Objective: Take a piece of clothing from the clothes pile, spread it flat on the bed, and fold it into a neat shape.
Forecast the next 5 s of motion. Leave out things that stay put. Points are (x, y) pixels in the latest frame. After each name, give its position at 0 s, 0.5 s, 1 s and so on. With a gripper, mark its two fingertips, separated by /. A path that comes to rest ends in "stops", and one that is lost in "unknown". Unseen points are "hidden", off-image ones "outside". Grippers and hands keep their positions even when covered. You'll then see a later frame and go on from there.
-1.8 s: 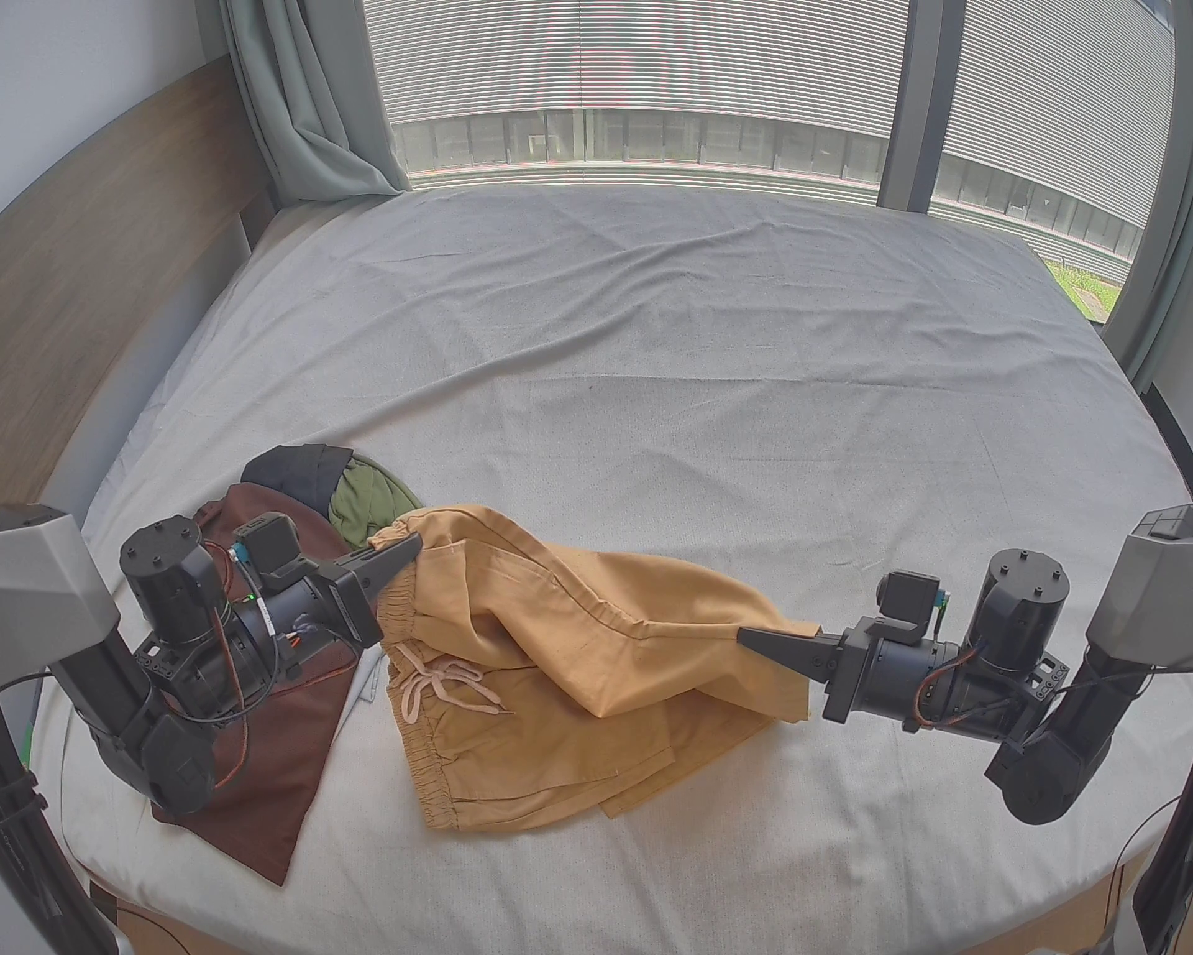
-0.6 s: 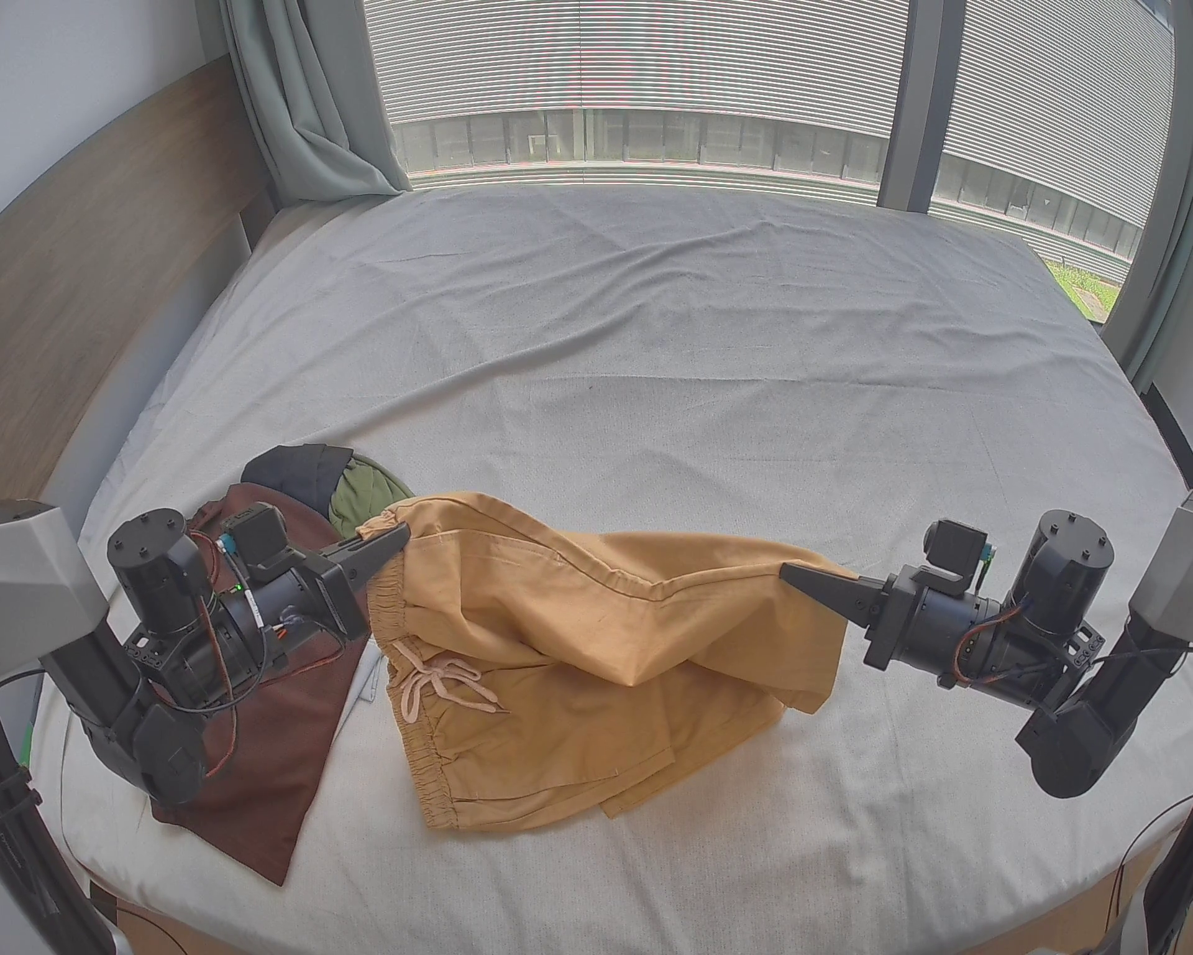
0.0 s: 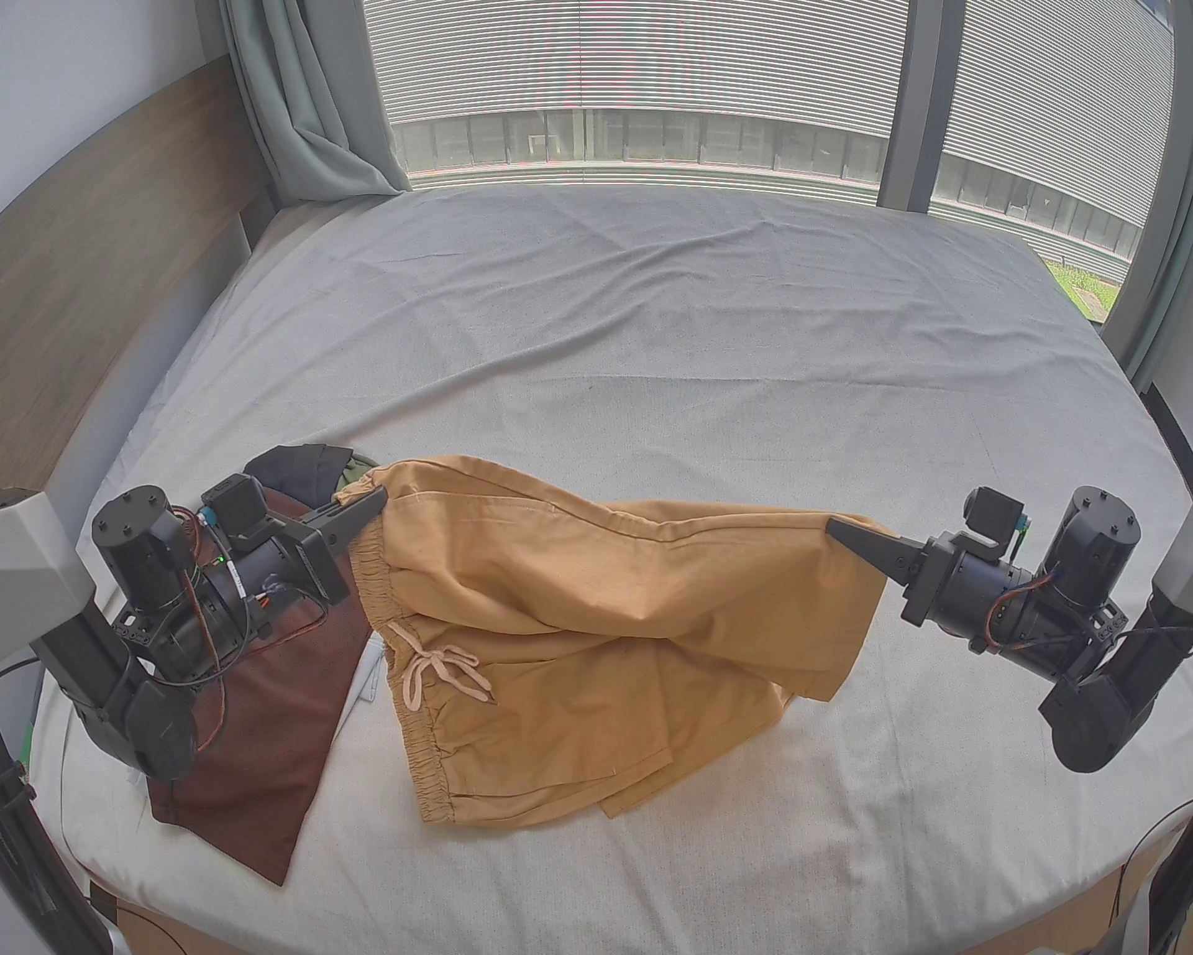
tan drawstring shorts: (589, 629) (593, 615) (593, 601) (595, 589) (594, 584) (591, 585) (592, 581) (593, 574) (592, 566) stops
robot's left gripper: (380, 495)/(384, 496) (371, 479)/(374, 480) (361, 462)/(365, 463) (351, 452)/(354, 453) (337, 446)/(340, 447) (335, 448)/(338, 448) (340, 460)/(343, 461) (349, 446)/(352, 446) (353, 445)/(357, 445) (357, 437)/(361, 437) (363, 441)/(367, 440)
robot's right gripper: (831, 522)/(833, 521) (846, 505)/(848, 505) (856, 493)/(858, 493) (869, 479)/(870, 479) (878, 470)/(879, 470) (878, 471)/(879, 471) (867, 451)/(869, 451) (856, 426)/(858, 427) (839, 394)/(841, 394) (823, 385)/(825, 386) (806, 380)/(808, 380)

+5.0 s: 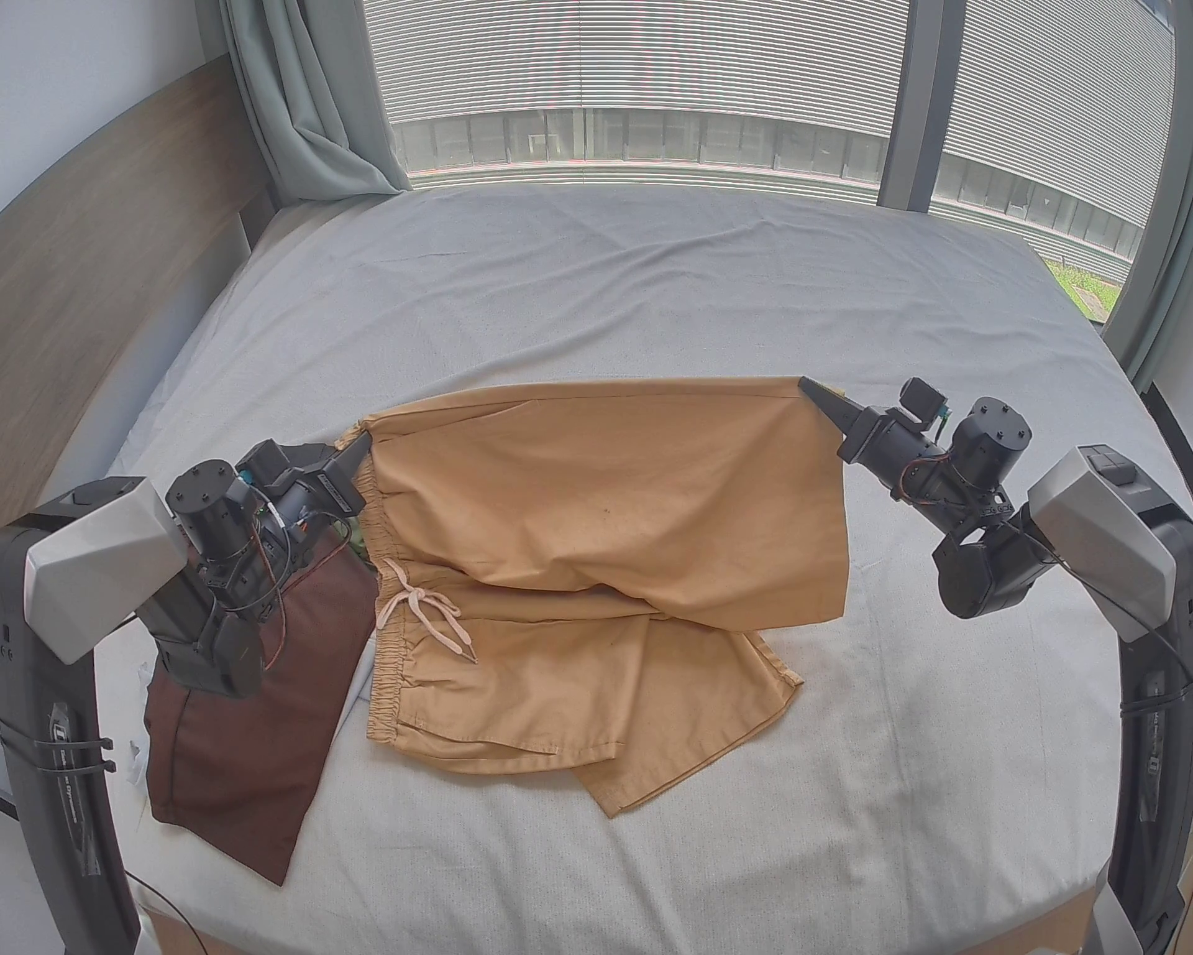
tan drawstring shorts: (585, 561) (583, 561) (581, 565) (574, 585) (569, 600) stops
robot's left gripper: (363, 441)/(367, 440) (369, 444)/(372, 443) (370, 442)/(373, 440) (366, 435)/(382, 426) (361, 469)/(403, 437) (358, 497)/(402, 465) (342, 526)/(392, 499) (322, 540)/(371, 516) (308, 558)/(356, 558) (315, 606)/(372, 633) (324, 633)/(382, 660)
robot's right gripper: (806, 380)/(808, 380) (789, 373)/(791, 374) (778, 386)/(780, 386) (771, 384)/(783, 385) (758, 407)/(795, 411) (773, 442)/(810, 446) (788, 472)/(825, 474) (795, 505)/(834, 501) (814, 540)/(851, 532) (807, 566)/(845, 558) (795, 601)/(835, 596)

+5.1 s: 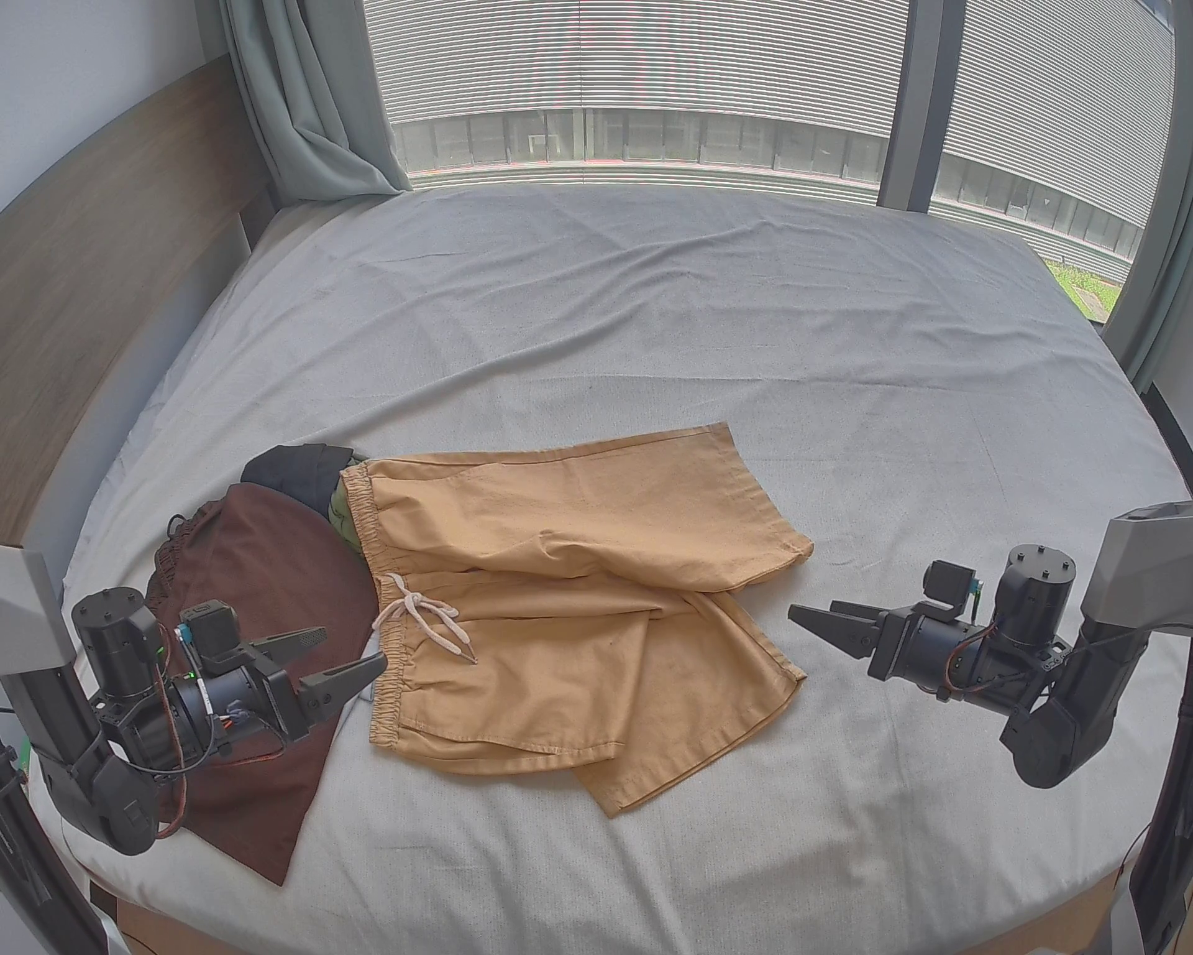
robot's right gripper: (793, 607)/(834, 602) (781, 639)/(826, 637) (768, 666)/(813, 665) (740, 687)/(784, 689) (737, 679)/(781, 682) (763, 674)/(767, 674) (792, 630)/(794, 630) (808, 600)/(810, 601) (806, 586)/(808, 586) (783, 583)/(829, 595) (763, 653)/(814, 655)

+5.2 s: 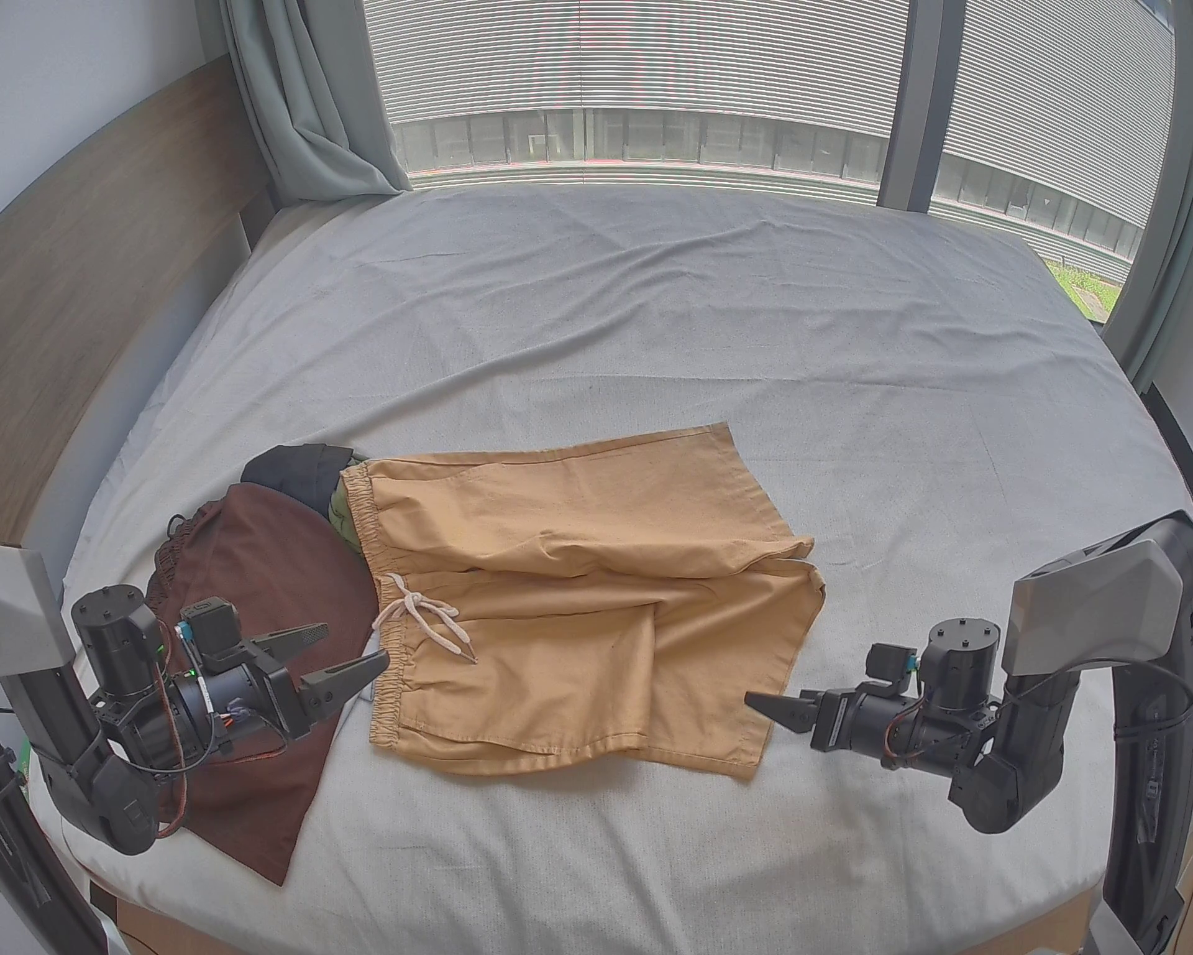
robot's left gripper: (328, 631)/(385, 659) (327, 632)/(385, 660) (328, 633)/(385, 661) (327, 633)/(384, 661) (327, 634)/(384, 661) (331, 642)/(388, 669) (341, 666)/(397, 689) (353, 701)/(407, 719) (359, 725)/(411, 739) (368, 736)/(418, 740) (377, 733)/(424, 728)
robot's right gripper: (749, 692)/(803, 690) (735, 749)/(789, 742) (713, 764)/(766, 764) (700, 757)/(751, 762) (730, 759)/(733, 759) (767, 767)/(770, 767) (773, 763)/(777, 763) stops

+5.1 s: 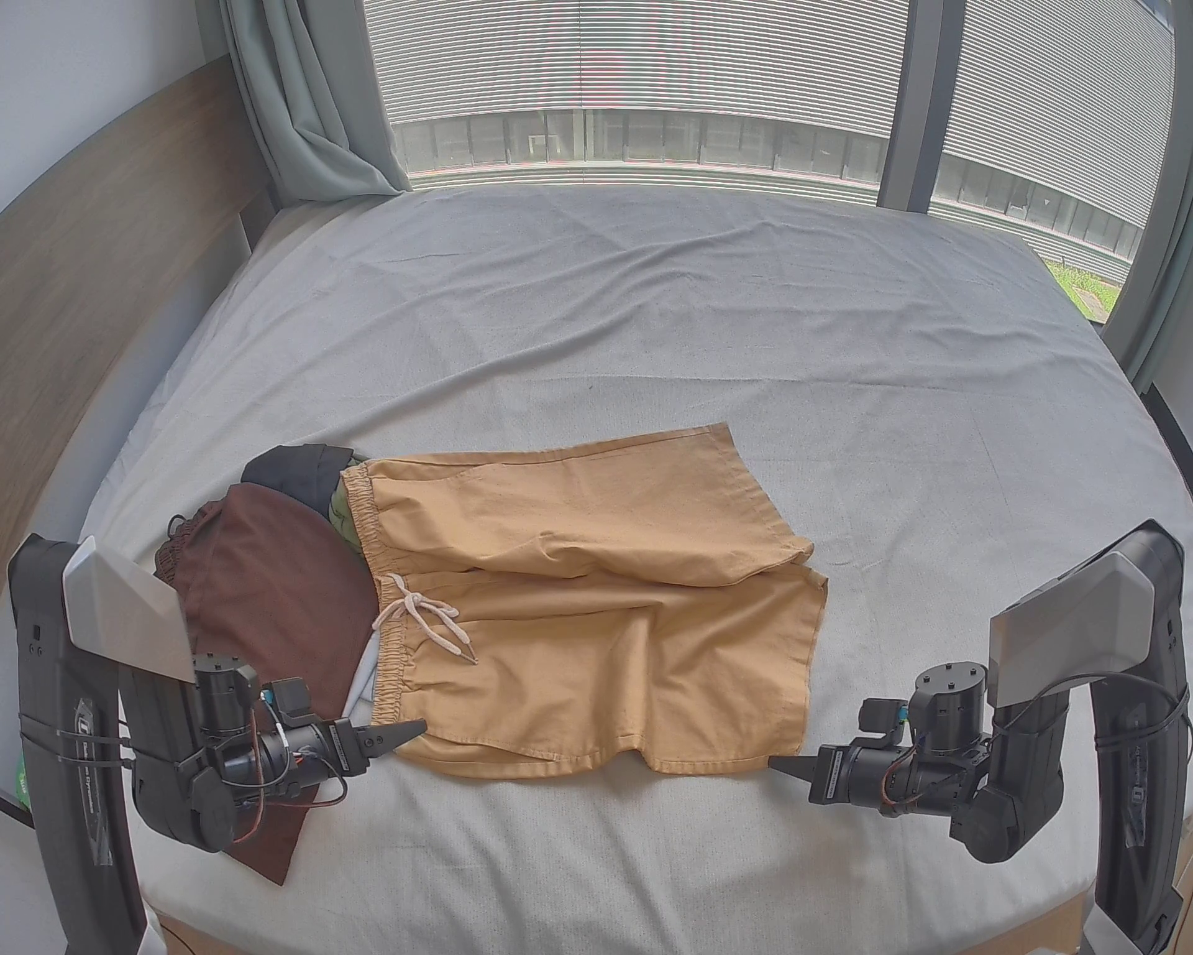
tan drawstring shorts: (585, 606) (586, 610) (588, 617) (591, 632) (590, 642) stops
robot's left gripper: (379, 733)/(424, 728) (396, 736)/(400, 736) (377, 741)/(381, 740) (369, 769)/(372, 769) (362, 795)/(366, 796) (351, 791)/(377, 796) (345, 786)/(394, 796) (366, 793)/(375, 795) stops
robot's right gripper: (771, 758)/(774, 758) (777, 764)/(780, 764) (807, 779)/(810, 778) (824, 798)/(827, 797) (828, 813)/(832, 812) (808, 817)/(847, 800) (796, 817)/(852, 794) (796, 817)/(851, 794) (791, 816)/(846, 792) (793, 814)/(834, 797) (814, 809)/(817, 808)

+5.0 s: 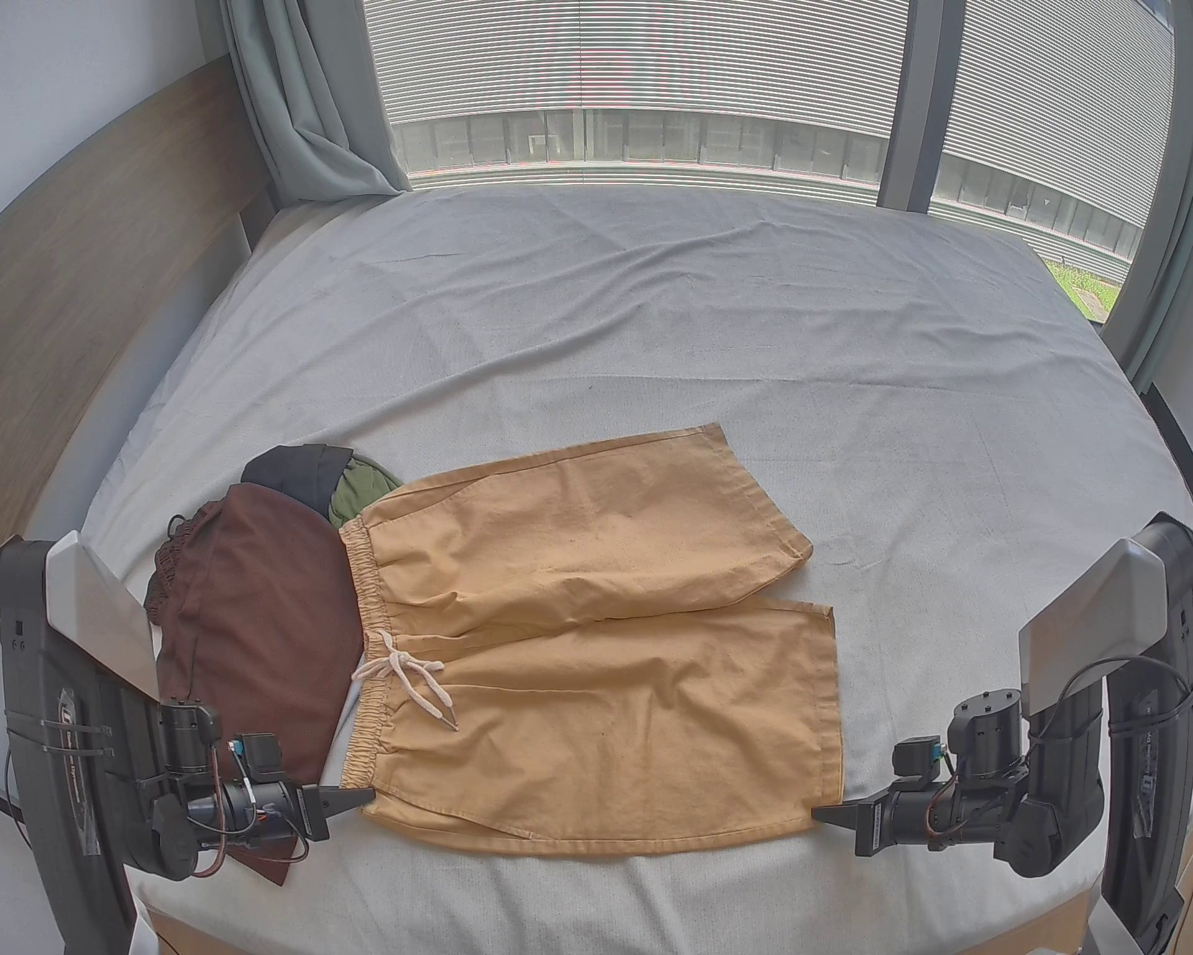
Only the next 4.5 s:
tan drawstring shorts: (589, 649) (589, 658) (591, 664) (590, 656) (588, 645) (586, 631) (585, 624) (586, 620) (588, 614) (590, 606)
robot's left gripper: (369, 795)/(373, 796) (365, 813)/(368, 814) (363, 825)/(367, 827) (361, 809)/(364, 811) (367, 752)/(370, 753) (363, 701)/(366, 702) (358, 680)/(361, 680) (357, 676)/(361, 676) (355, 672)/(358, 672) (352, 666)/(355, 666)
robot's right gripper: (814, 809)/(817, 808) (822, 824)/(825, 823) (826, 833)/(829, 832) (827, 804)/(830, 802) (823, 738)/(826, 736) (825, 697)/(828, 695) (821, 686)/(824, 685) (819, 685)/(822, 683) (834, 671)/(836, 669) (848, 650)/(850, 648)

